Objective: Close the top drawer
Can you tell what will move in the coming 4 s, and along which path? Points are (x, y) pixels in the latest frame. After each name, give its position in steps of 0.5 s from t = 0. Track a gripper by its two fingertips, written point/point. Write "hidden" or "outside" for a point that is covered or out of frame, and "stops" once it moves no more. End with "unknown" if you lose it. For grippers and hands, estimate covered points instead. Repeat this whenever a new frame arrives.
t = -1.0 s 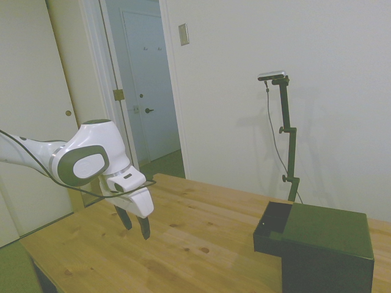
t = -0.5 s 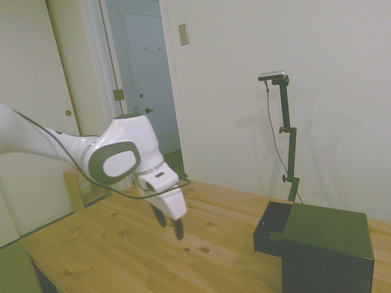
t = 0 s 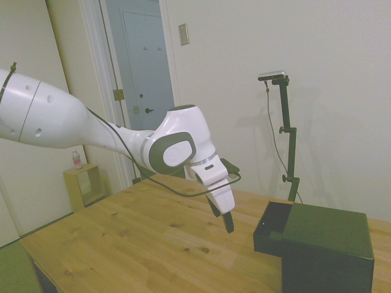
black top drawer: (273, 230) (273, 230) (273, 230) (273, 230) (276, 230) (284, 232) (292, 234) (298, 235) (300, 236)
gripper: (229, 229)/(217, 214) (232, 231)/(223, 216) (233, 233)/(228, 225) (242, 232)/(241, 231) (256, 232)/(256, 232) (267, 233)/(267, 233) (277, 235)/(277, 235) (281, 236)/(281, 236) (274, 234)/(274, 234)

